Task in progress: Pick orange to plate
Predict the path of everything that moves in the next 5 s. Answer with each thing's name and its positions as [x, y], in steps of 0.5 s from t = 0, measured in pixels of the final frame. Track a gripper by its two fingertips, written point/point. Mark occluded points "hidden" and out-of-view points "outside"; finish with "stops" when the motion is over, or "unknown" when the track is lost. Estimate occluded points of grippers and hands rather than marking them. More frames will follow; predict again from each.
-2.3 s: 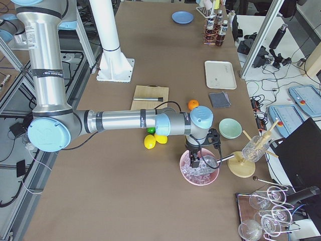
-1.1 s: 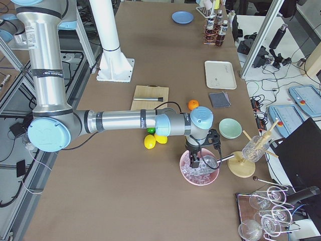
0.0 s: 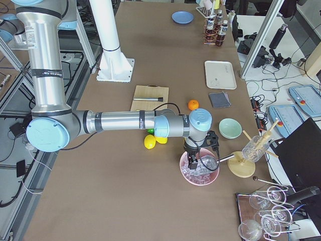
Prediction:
blue plate: [183, 18] [183, 18] [183, 18] [183, 18] [183, 18] [183, 18] [183, 18] [182, 18] [181, 18] [186, 19] [187, 27]
robot's left gripper: outside/[178, 0] outside/[177, 0] outside/[177, 2] [184, 5]/[182, 9] [184, 7]/[183, 12] [183, 9]/[182, 13] [182, 10]/[181, 14] [181, 11]/[180, 14] [180, 13]/[180, 14] [185, 14]/[185, 14] [188, 17]/[188, 17]
robot's right gripper: [186, 150]/[190, 167] [185, 149]/[188, 166] [184, 147]/[187, 164] [182, 147]/[187, 163] [180, 147]/[186, 163] [180, 147]/[186, 163] [180, 146]/[185, 162] [181, 145]/[185, 161] [180, 145]/[185, 161] [184, 135]/[188, 150] [189, 112]/[192, 126]

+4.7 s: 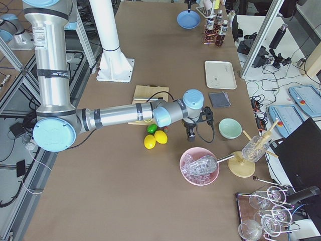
blue plate: [189, 20] [187, 30] [185, 41] [178, 55] [171, 69] [170, 72] stops
orange: [193, 105] [193, 105] [193, 105] [193, 105] [193, 105] [191, 98] [188, 88] [183, 79] [171, 70] [168, 69] [168, 71]
robot's left gripper: [187, 13]/[187, 14] [187, 20]/[187, 21] [180, 39]/[180, 39] [171, 59]/[171, 59] [166, 66]/[166, 66] [165, 65]/[166, 67] [167, 60]/[170, 64] [178, 46]/[180, 49] [185, 37]/[185, 40] stops
robot's right gripper: [186, 126]/[189, 141] [189, 107]/[192, 120] [192, 98]/[195, 109] [192, 97]/[195, 107] [193, 99]/[195, 109] [192, 100]/[194, 110] [193, 91]/[195, 99] [178, 70]/[179, 77] [168, 64]/[168, 71] [167, 66]/[167, 73] [168, 68]/[168, 74]

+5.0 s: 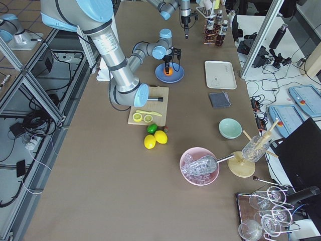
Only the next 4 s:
robot's left gripper: [185, 36]/[186, 40] [186, 35]/[186, 39] [192, 23]/[192, 27] outside/[195, 4] outside outside stops
robot's right gripper: [168, 68]/[168, 74] [171, 66]/[170, 75] [182, 77]/[183, 87] [188, 110]/[191, 122] [186, 142]/[191, 158] [185, 153]/[190, 169] stops

